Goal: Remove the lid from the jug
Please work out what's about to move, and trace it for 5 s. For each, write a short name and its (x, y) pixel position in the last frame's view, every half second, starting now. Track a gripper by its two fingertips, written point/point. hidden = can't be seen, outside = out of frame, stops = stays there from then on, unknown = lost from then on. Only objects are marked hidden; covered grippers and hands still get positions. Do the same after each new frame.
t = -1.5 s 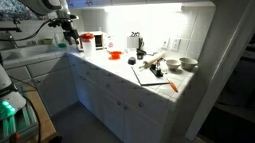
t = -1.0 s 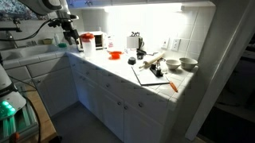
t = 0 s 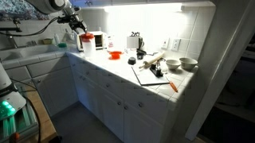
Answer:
gripper: (86, 34)/(78, 35) (88, 34)/(80, 34) (88, 35)/(83, 35) (89, 36)/(85, 36) (89, 36)/(86, 36) stops

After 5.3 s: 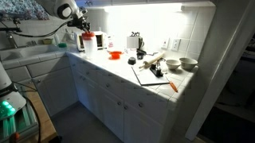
red jug lid: (88, 36) (88, 36) (89, 35) (89, 35) (88, 36) (88, 36) (89, 35) (90, 33) (91, 30) (92, 30) (93, 33)
gripper: (89, 34)/(86, 34) (89, 34)/(87, 34) (90, 33)/(87, 33) (89, 35)/(86, 35) (89, 35)/(86, 35) (89, 32)/(87, 32) (90, 33)/(87, 33) (91, 30)/(88, 30) (92, 27)/(89, 27) (93, 27)/(90, 27) (94, 31)/(91, 31)

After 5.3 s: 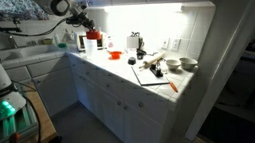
red jug lid: (94, 35) (96, 39) (97, 44) (97, 49) (100, 54) (102, 57) (104, 60) (107, 61) (109, 63) stops
gripper: (95, 32)/(93, 32) (99, 37)/(96, 36) (100, 42)/(98, 41) (100, 47)/(98, 47) (103, 54)/(101, 53) (106, 60)/(104, 59) (107, 60)/(105, 59) (110, 60)/(108, 59) (112, 62)/(110, 61) (113, 62)/(111, 61) (115, 61)/(110, 58)

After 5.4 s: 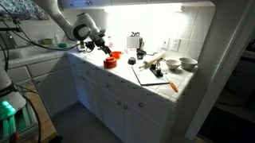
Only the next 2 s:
gripper: (113, 59)/(108, 57) (110, 57)/(105, 56) (105, 51)/(99, 50) (101, 48)/(94, 46) (99, 46)/(92, 44)

